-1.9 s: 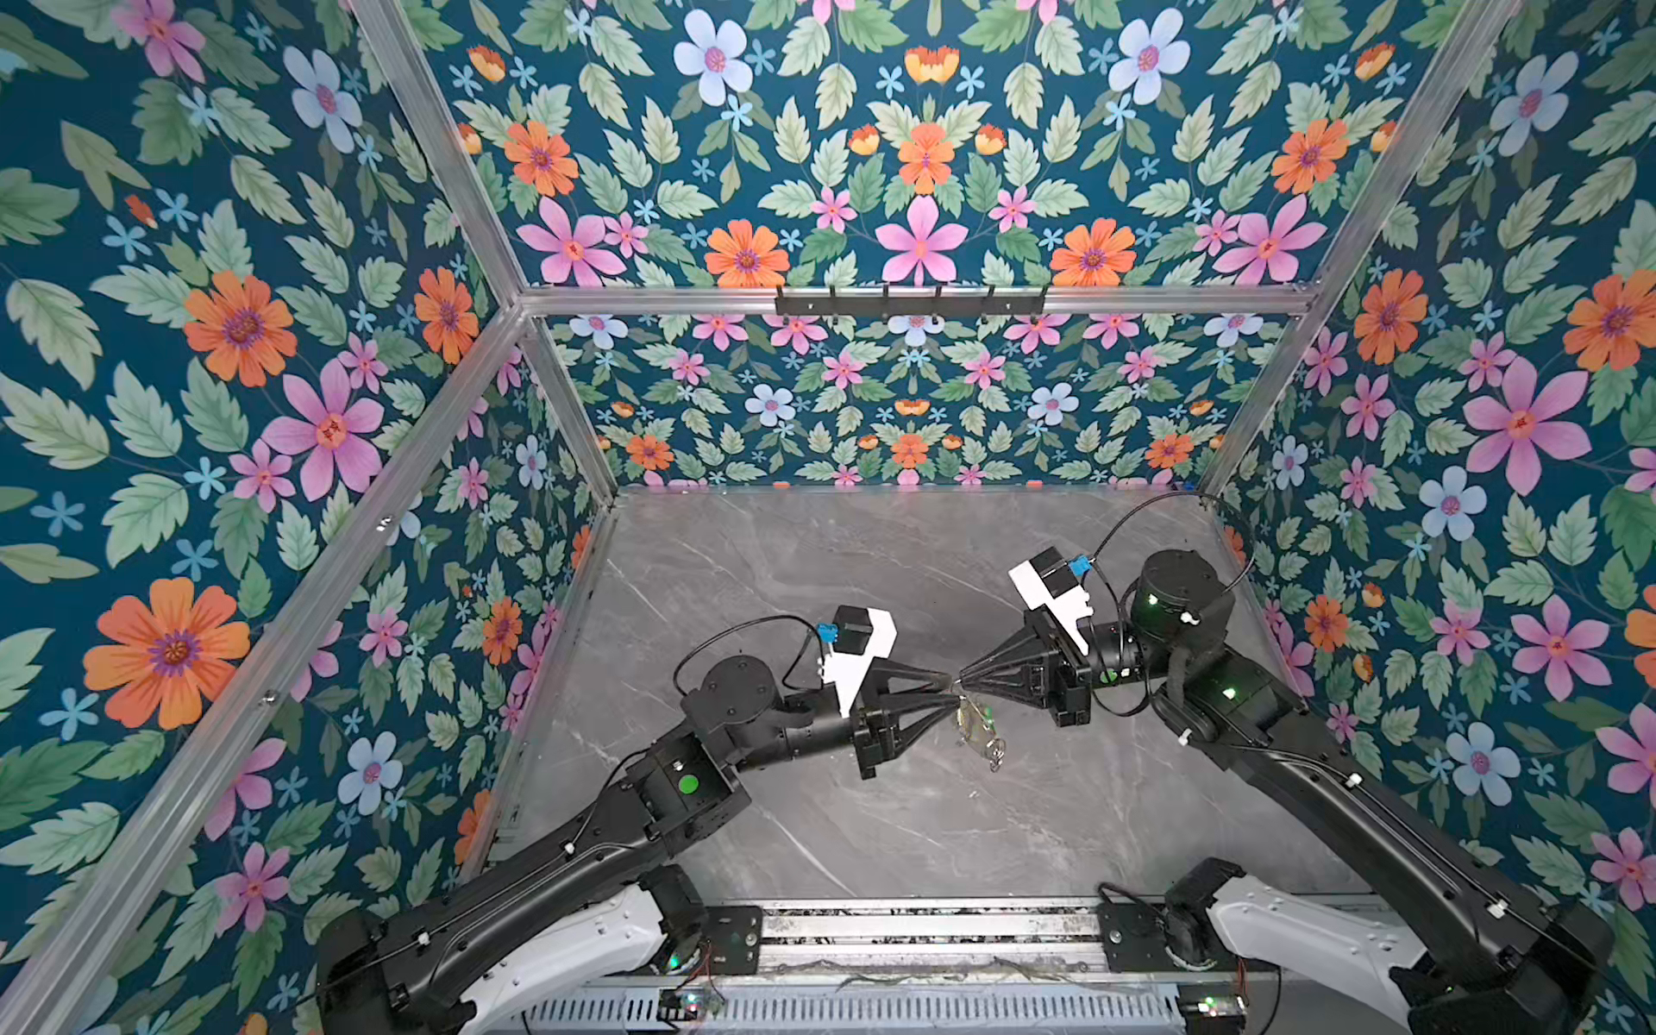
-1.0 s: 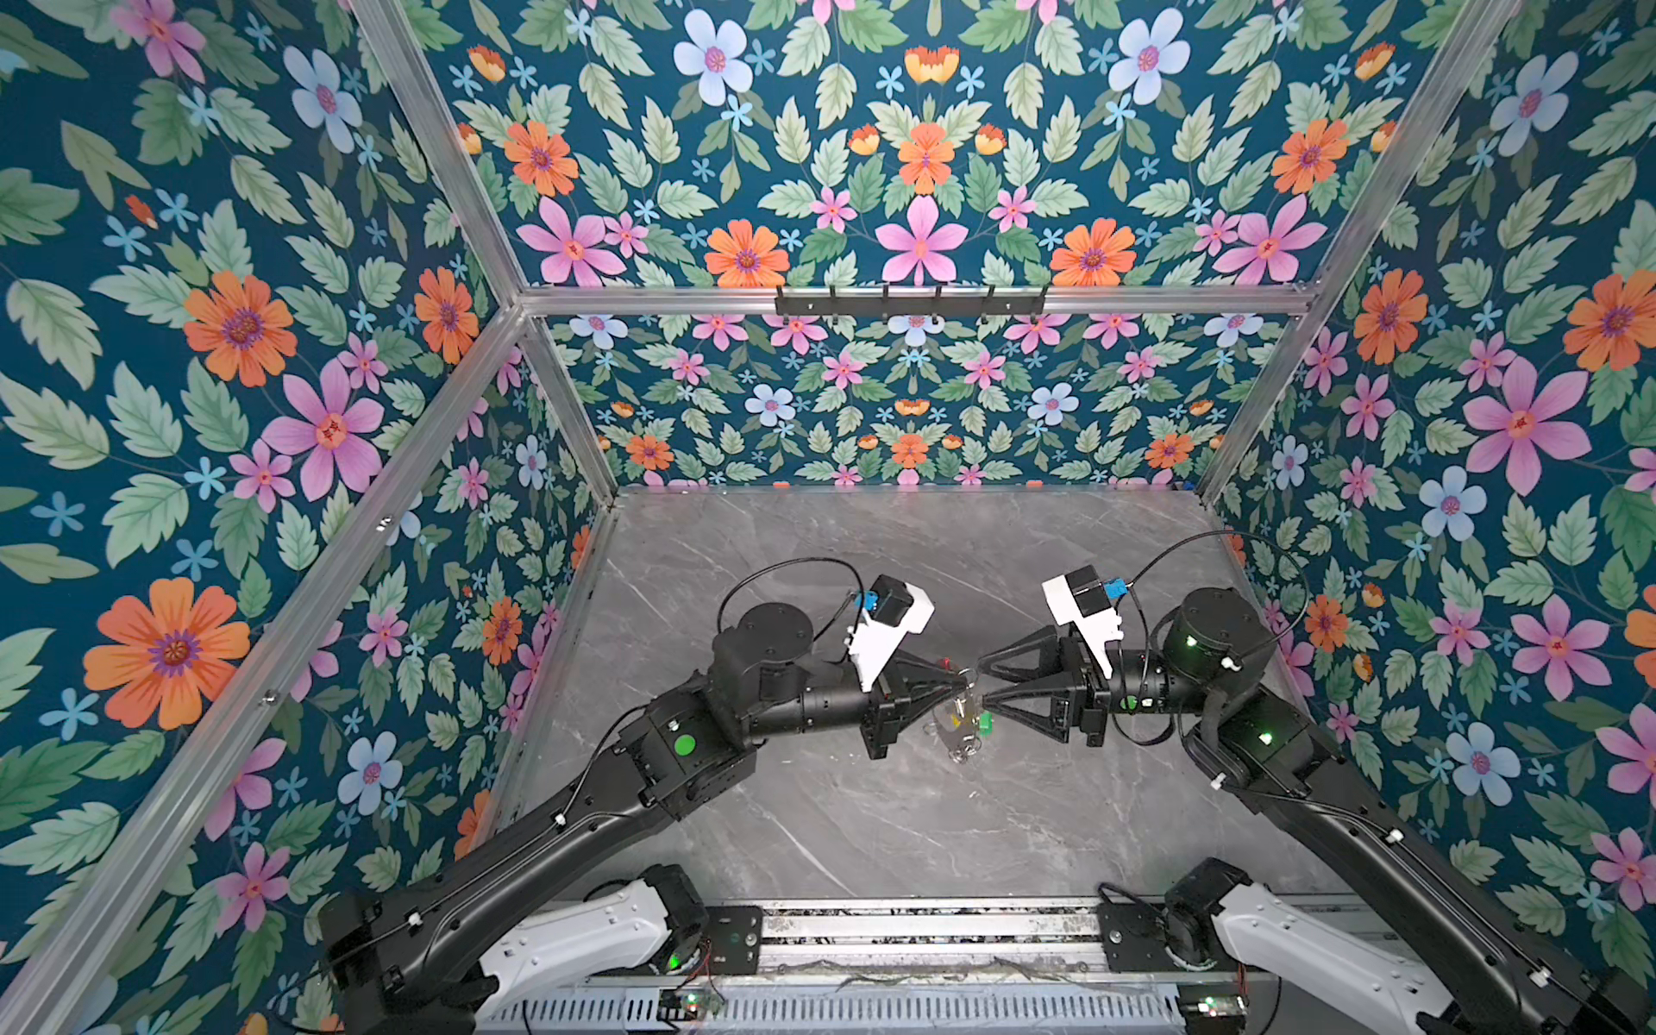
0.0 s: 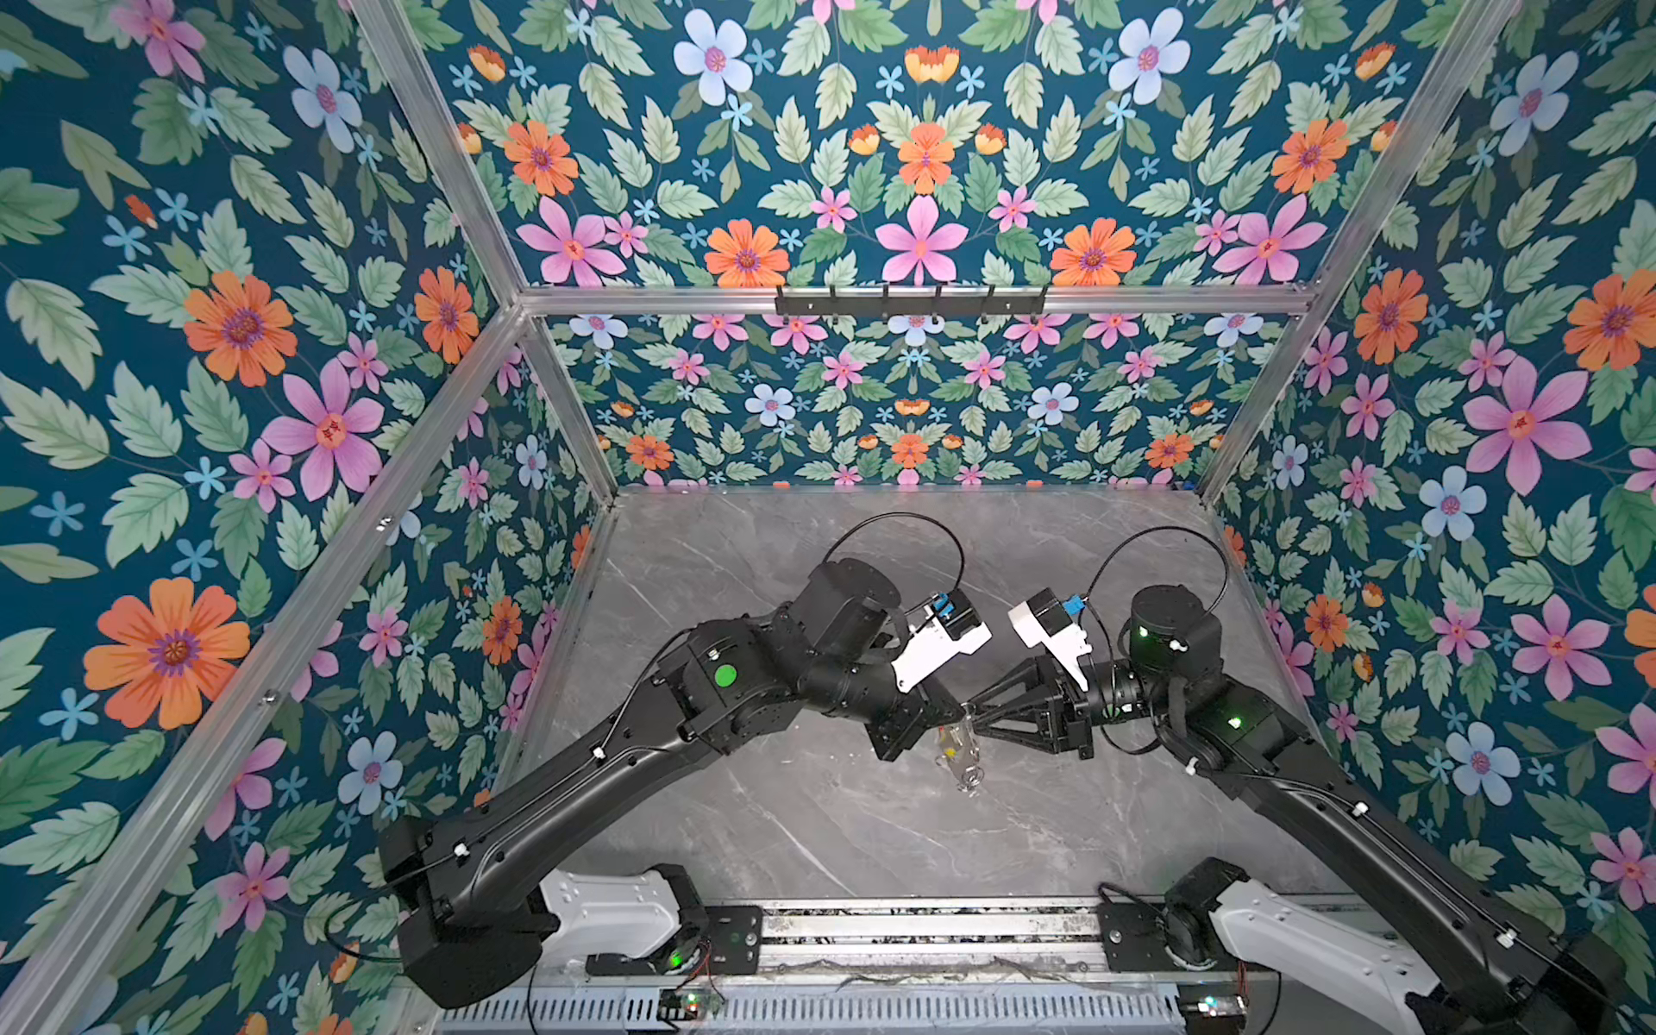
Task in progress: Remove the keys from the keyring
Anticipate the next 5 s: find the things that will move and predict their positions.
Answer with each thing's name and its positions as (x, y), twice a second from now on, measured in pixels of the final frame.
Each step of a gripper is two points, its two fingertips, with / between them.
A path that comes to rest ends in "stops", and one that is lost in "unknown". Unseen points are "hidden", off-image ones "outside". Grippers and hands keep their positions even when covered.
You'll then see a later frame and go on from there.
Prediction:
large metal keyring: (960, 750) (962, 747) (961, 745) (960, 743) (957, 740) (968, 742) (972, 727) (970, 704) (967, 698) (960, 691) (952, 691)
key with yellow tag: (950, 745) (960, 741) (958, 734) (957, 727) (965, 722) (961, 724) (961, 721) (964, 715) (962, 706) (953, 695) (948, 691)
key with red tag: hidden hidden hidden (957, 696) (965, 691) (950, 691) (939, 681) (934, 663) (934, 646) stops
robot's left gripper: (964, 718)/(965, 719) (968, 721)/(968, 721) (960, 711)/(965, 719) (936, 692)/(949, 717) (943, 690)/(958, 721) (954, 699)/(959, 711) (960, 708)/(960, 708) (966, 698)/(966, 699) (962, 691)/(963, 691) (951, 685)/(951, 685) (951, 667)/(951, 667)
robot's right gripper: (974, 725)/(969, 708) (970, 718)/(967, 712) (968, 710)/(967, 709) (970, 701)/(970, 701) (971, 696)/(971, 695) (972, 695)/(972, 694) (968, 690)/(967, 689) (957, 678)/(957, 677) (949, 667)/(949, 667) (946, 665)/(945, 664) (945, 647)/(945, 646)

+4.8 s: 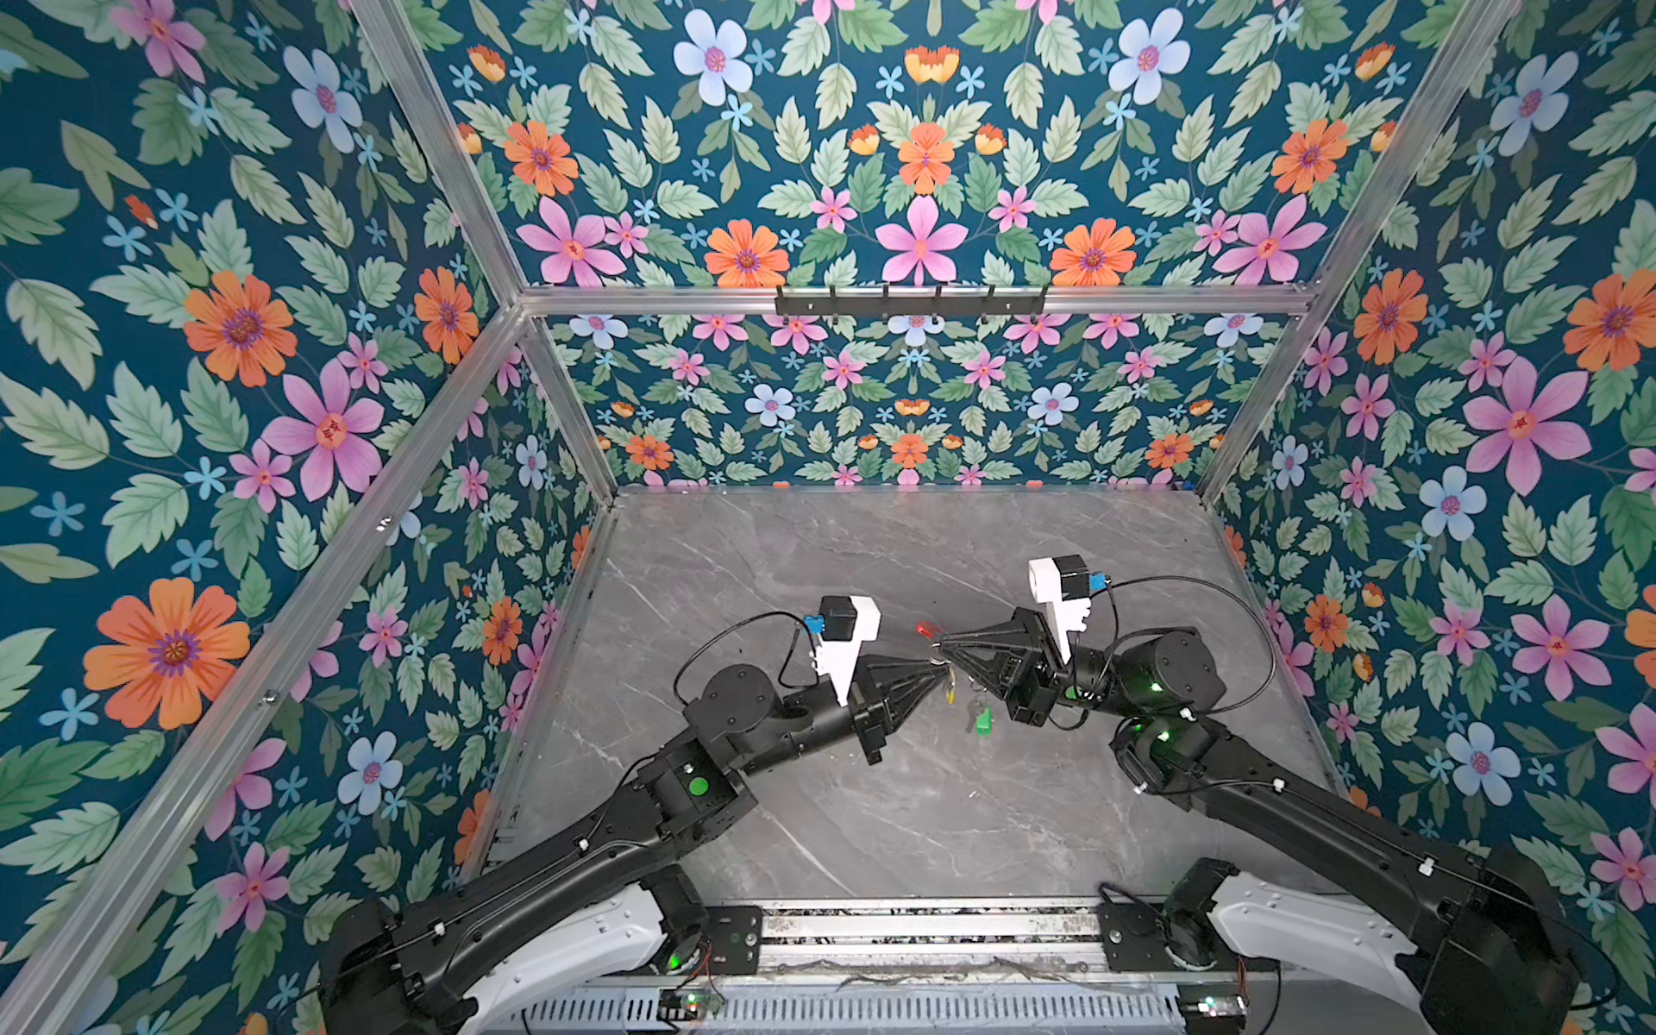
large metal keyring: (955, 683) (950, 700) (944, 717) (946, 729) (953, 737) (961, 746) (962, 741) (961, 732) (962, 726) (958, 742) (959, 746)
key with yellow tag: (950, 686) (946, 697) (943, 709) (946, 718) (955, 725) (963, 733) (964, 730) (962, 723) (960, 720) (953, 734) (952, 739)
key with red tag: (924, 631) (927, 650) (930, 669) (934, 682) (940, 689) (946, 697) (949, 693) (952, 685) (955, 680) (943, 693) hidden
robot's left gripper: (952, 672)/(952, 672) (943, 670)/(948, 679) (935, 677)/(939, 682) (932, 676)/(940, 691) (948, 702)/(957, 730) (952, 702)/(956, 722) (957, 715)/(957, 715) (954, 699)/(954, 700) (961, 698)/(961, 699) (957, 712)/(957, 712) (957, 718)/(957, 718)
robot's right gripper: (939, 648)/(939, 647) (948, 660)/(947, 659) (952, 673)/(952, 672) (961, 688)/(961, 687) (962, 700)/(962, 699) (961, 705)/(961, 703) (958, 700)/(958, 699) (970, 711)/(971, 683) (984, 692)/(984, 665) (965, 715)/(962, 696) (959, 710)/(958, 706)

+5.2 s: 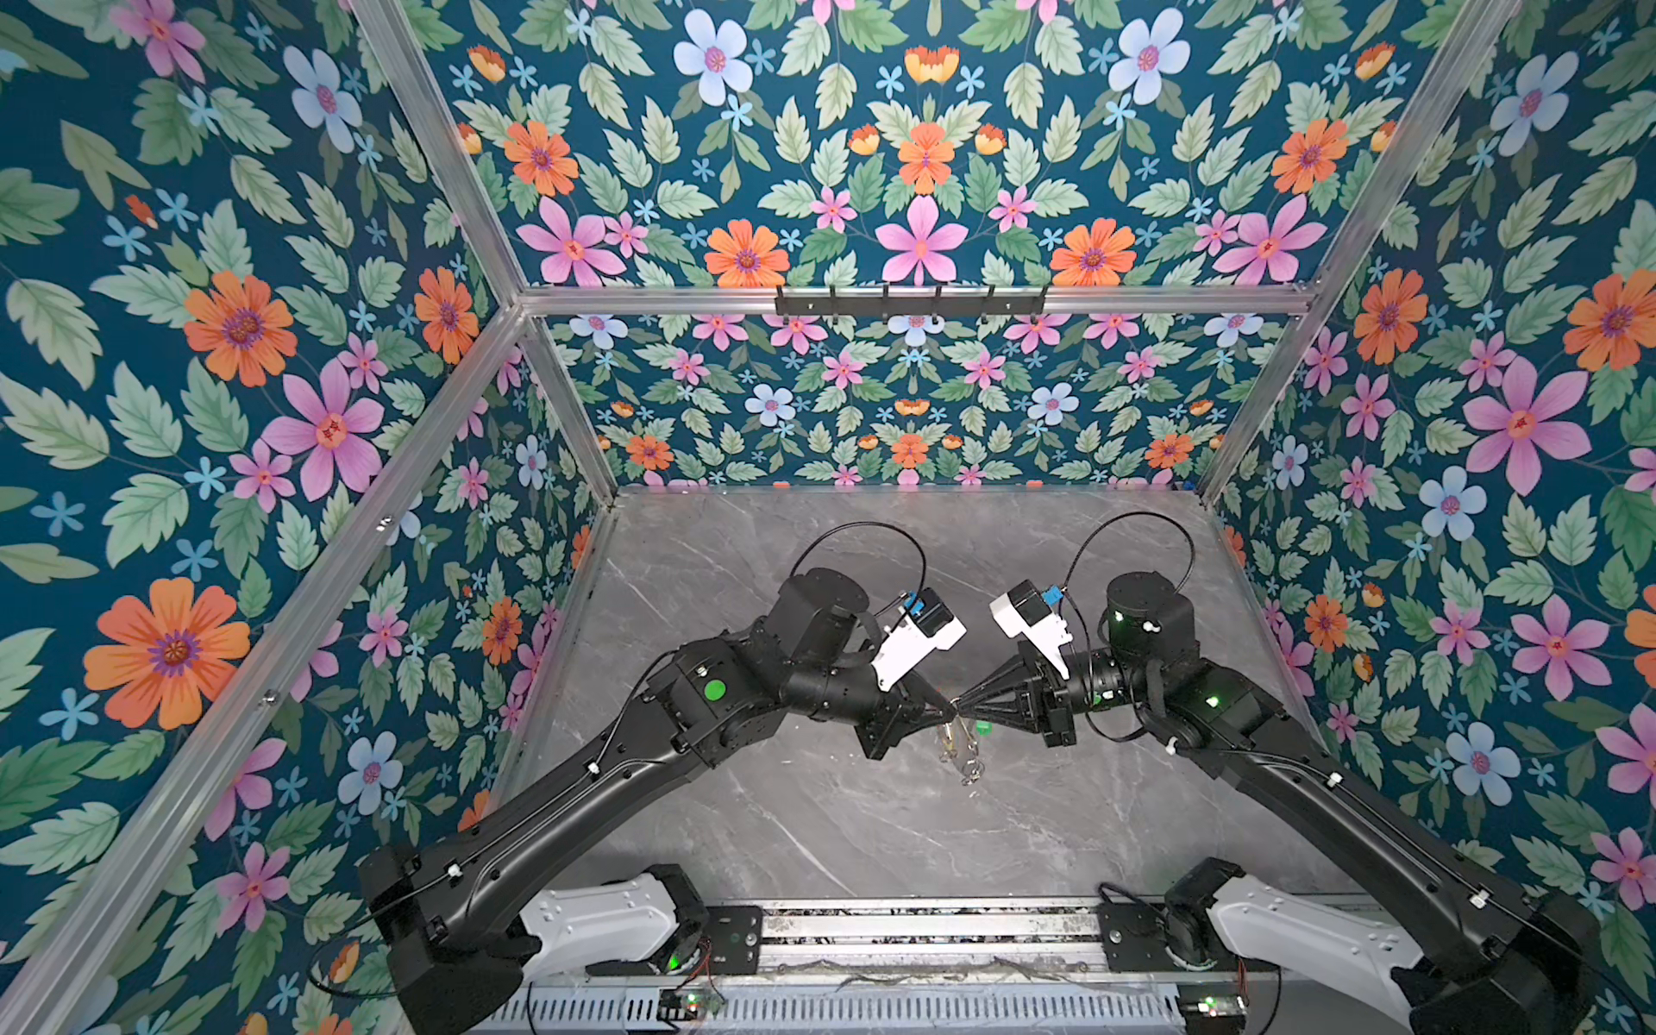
large metal keyring: (960, 748) (950, 739) (951, 732) (971, 734) (942, 728) (968, 729) (969, 719) (969, 712) (966, 708) (980, 710) (970, 696)
key with yellow tag: (952, 740) (953, 729) (961, 722) (967, 720) (951, 722) (962, 719) (950, 716) (946, 712) (945, 708) (950, 704) (961, 702)
robot's right gripper: (958, 708)/(958, 706) (959, 699)/(959, 698) (959, 692)/(959, 691) (957, 693)/(957, 692) (958, 691)/(958, 690) (956, 687)/(956, 686) (956, 687)/(956, 686) (951, 682)/(951, 682) (940, 673)/(940, 673) (946, 656)/(946, 655) (940, 659)/(940, 659)

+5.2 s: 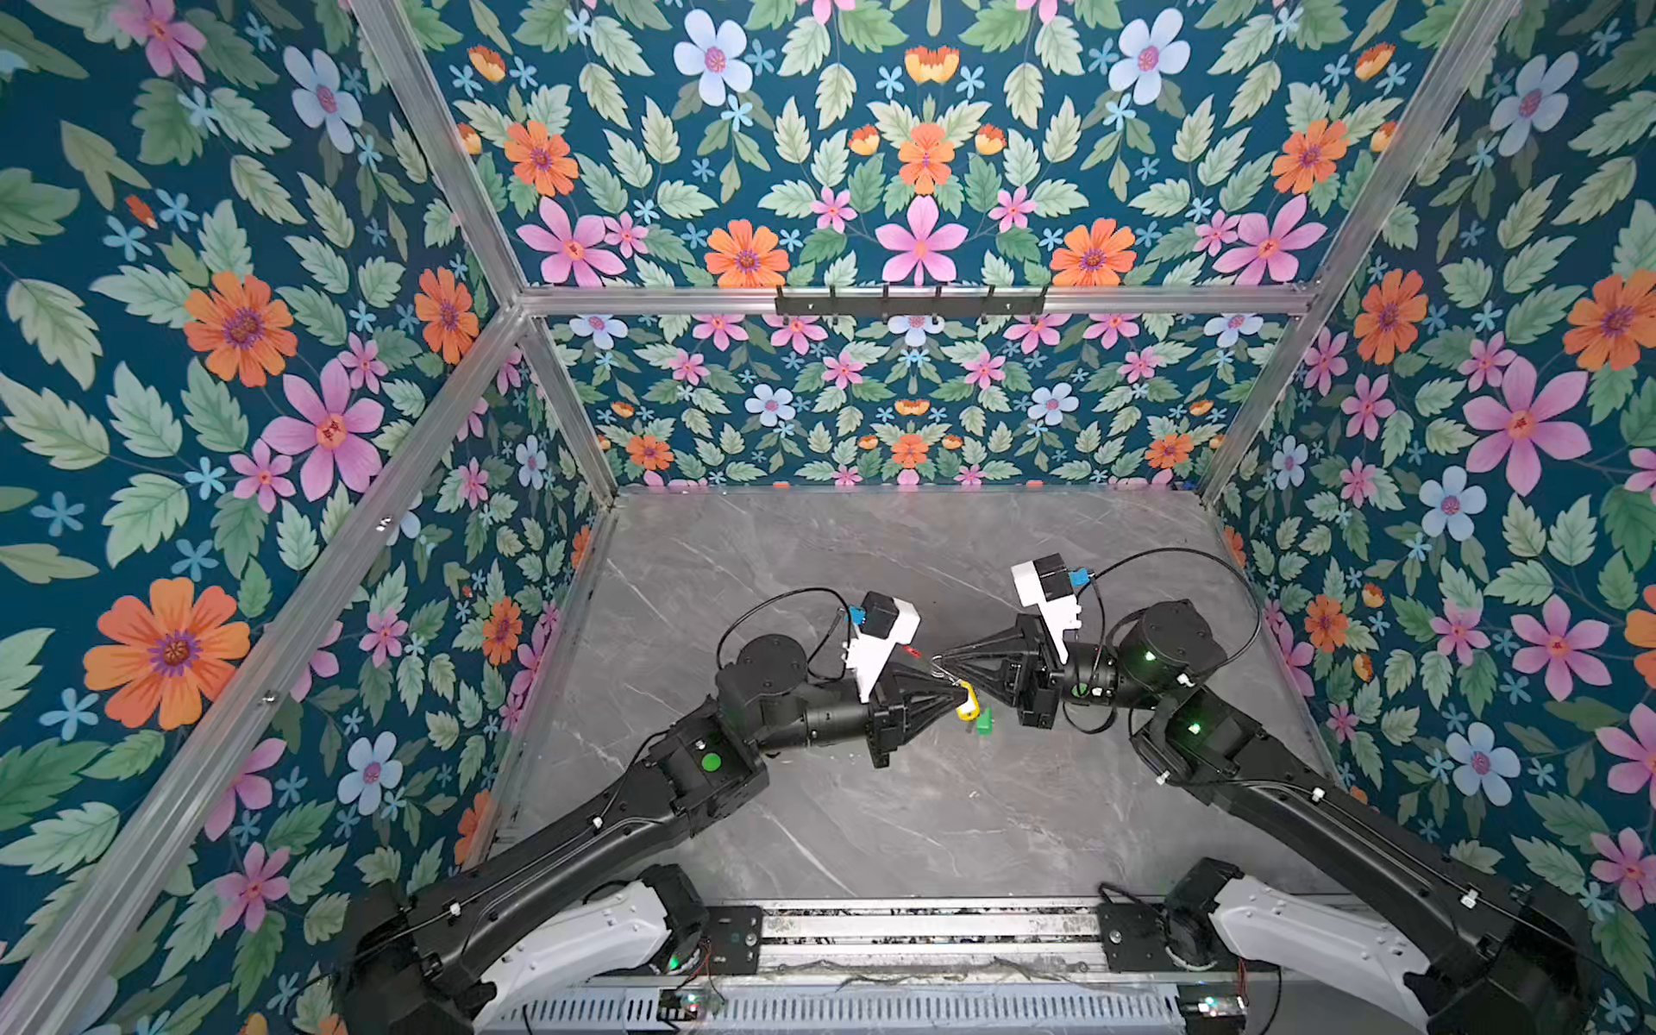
large metal keyring: (963, 688) (963, 687) (969, 718) (964, 720) (967, 724) (964, 724) (955, 721) (951, 738) (958, 754) (951, 754) (939, 742)
key with yellow tag: (965, 701) (971, 697) (957, 703) (953, 716) (953, 721) (950, 719) (951, 716) (950, 737) (955, 756) (971, 755) (963, 736)
key with red tag: (913, 657) (919, 659) (946, 669) (945, 671) (946, 673) (947, 674) (955, 678) (924, 735) (926, 735) (916, 737) (911, 720)
robot's left gripper: (968, 696)/(969, 698) (972, 687)/(972, 689) (946, 692)/(955, 709) (927, 677)/(939, 698) (938, 675)/(945, 692) (947, 686)/(947, 686) (948, 678)/(948, 678) (947, 710)/(947, 711) (959, 717)/(959, 718) (959, 721)/(959, 721) (950, 711)/(954, 717)
robot's right gripper: (943, 659)/(943, 658) (946, 654)/(946, 653) (956, 662)/(956, 661) (956, 674)/(956, 673) (956, 676)/(956, 675) (952, 675)/(952, 675) (973, 695)/(973, 671) (973, 695)/(974, 677) (963, 722)/(959, 708) stops

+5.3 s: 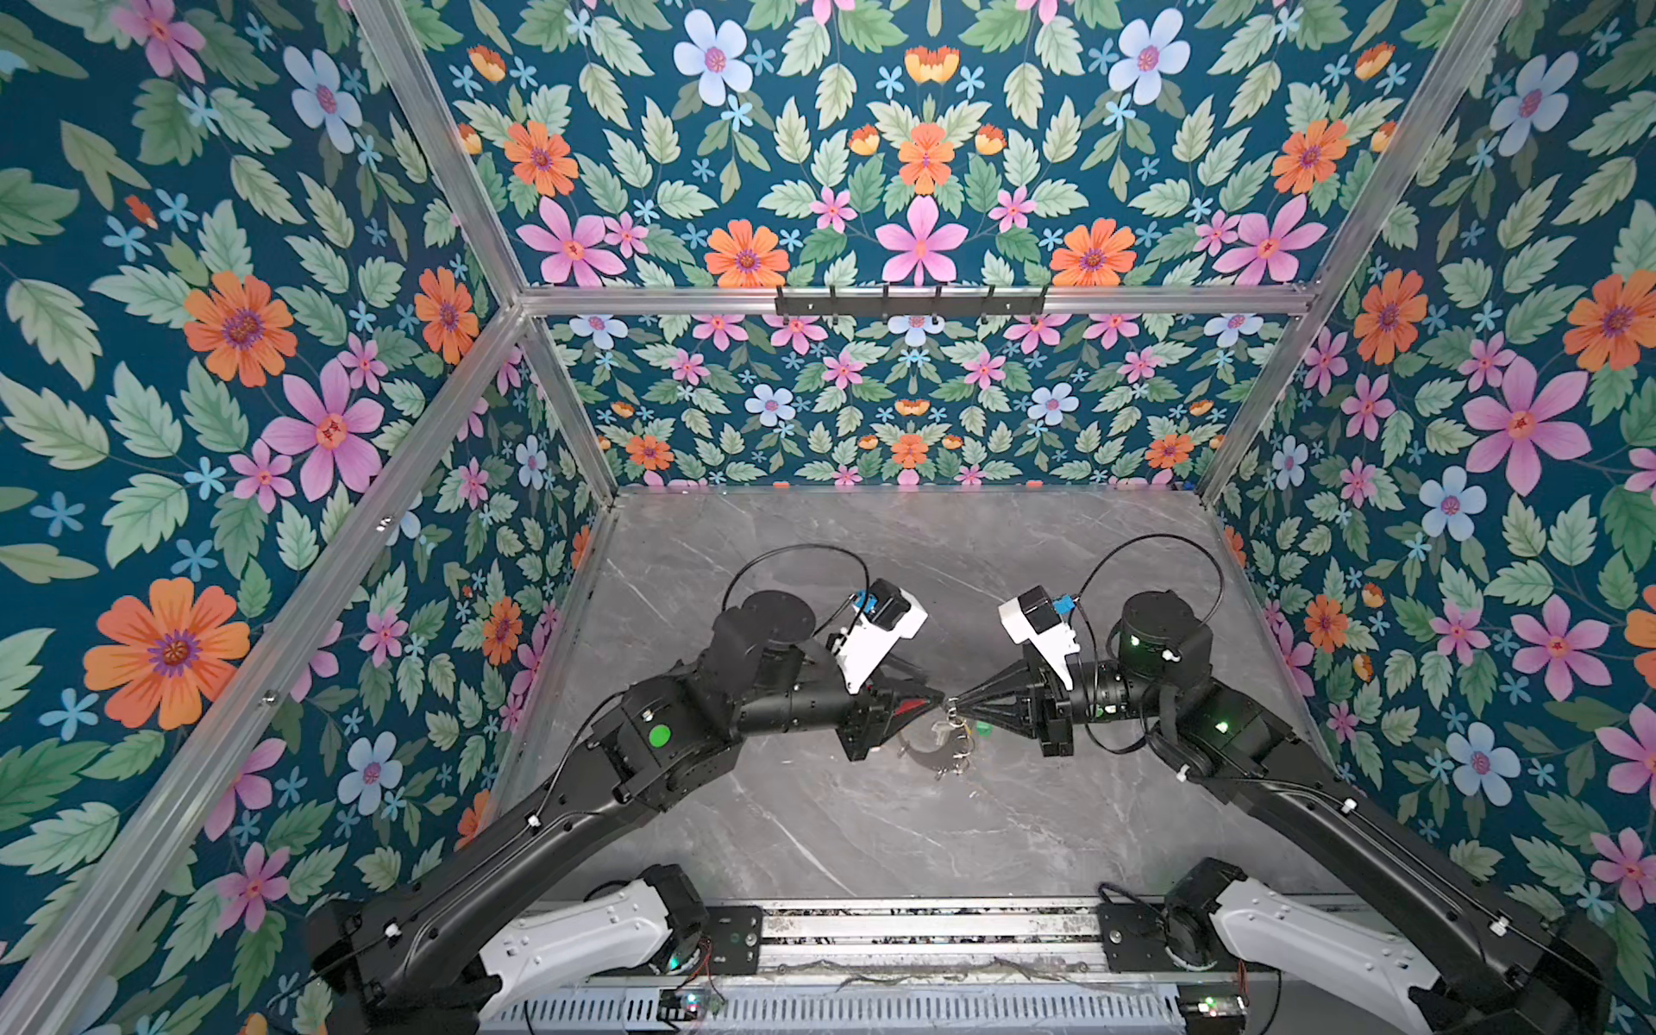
large metal keyring: (934, 735) (963, 712) (963, 717) (967, 712) (956, 706) (952, 702) (939, 709) (938, 693) (940, 673) (950, 666) (957, 662)
key with yellow tag: (955, 724) (960, 709) (963, 709) (965, 707) (955, 698) (952, 694) (956, 690) (950, 681) (951, 670) (958, 665) (967, 665)
key with red tag: (911, 709) (944, 668) (937, 673) hidden hidden hidden hidden hidden hidden hidden (919, 621)
robot's left gripper: (932, 682)/(944, 701) (940, 668)/(953, 690) (961, 679)/(962, 681) (969, 676)/(969, 677) (961, 672)/(961, 672) (959, 668)/(960, 668) (955, 667)/(955, 667) (950, 653)/(950, 653) (950, 638)/(951, 638) stops
robot's right gripper: (957, 706)/(957, 705) (963, 688)/(963, 687) (964, 684)/(964, 683) (972, 700)/(973, 678) (966, 709)/(968, 683) (960, 704)/(962, 690) (967, 689)/(967, 688) (956, 684)/(956, 683) (962, 652)/(963, 651) (955, 682)/(974, 656) (952, 690)/(961, 677)

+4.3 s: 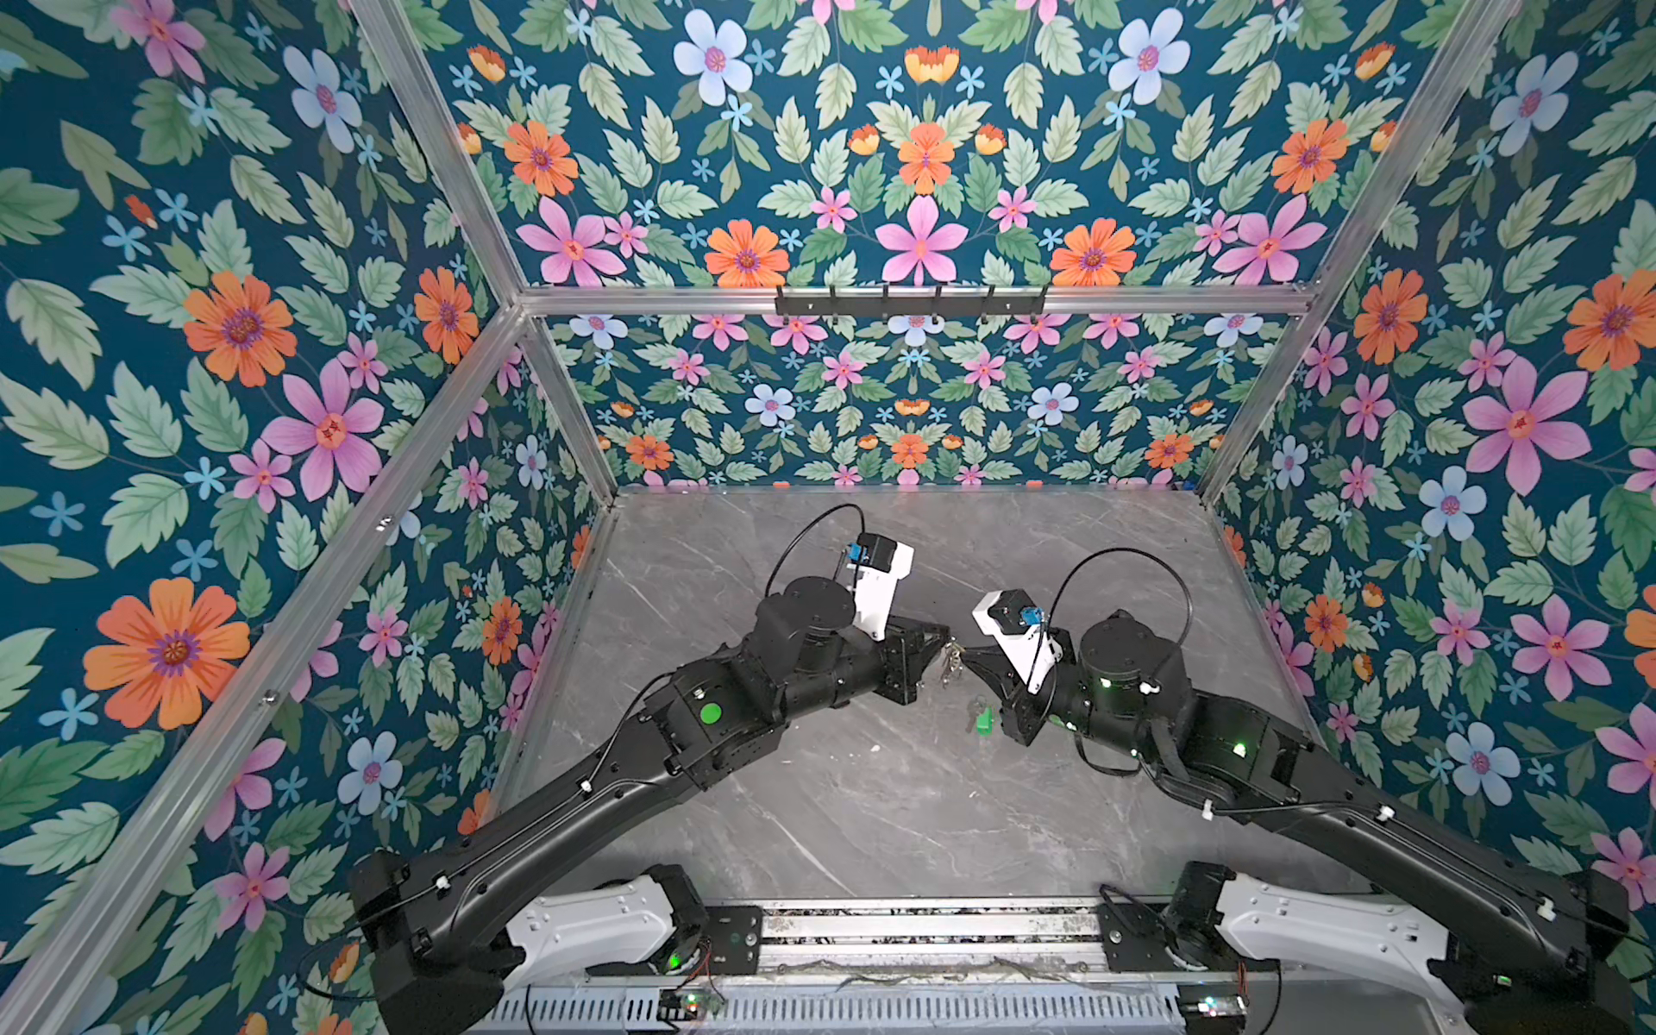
large metal keyring: (947, 668) (955, 663) (965, 663) (983, 675) (962, 669) (968, 674) (972, 677) (969, 674) (967, 676) (965, 682) (964, 689)
key with red tag: hidden hidden (925, 631) (950, 670) (925, 633) (930, 658) (936, 677) (943, 674) (947, 673) hidden hidden
robot's right gripper: (964, 657)/(965, 656) (949, 706)/(970, 674) (952, 678)/(954, 676) (951, 714)/(976, 672) (955, 703)/(977, 667) (963, 685)/(964, 683) (966, 683)/(968, 681) (968, 685)/(969, 682) (972, 674)/(974, 671) (969, 672)/(985, 650) (985, 672)/(1013, 644)

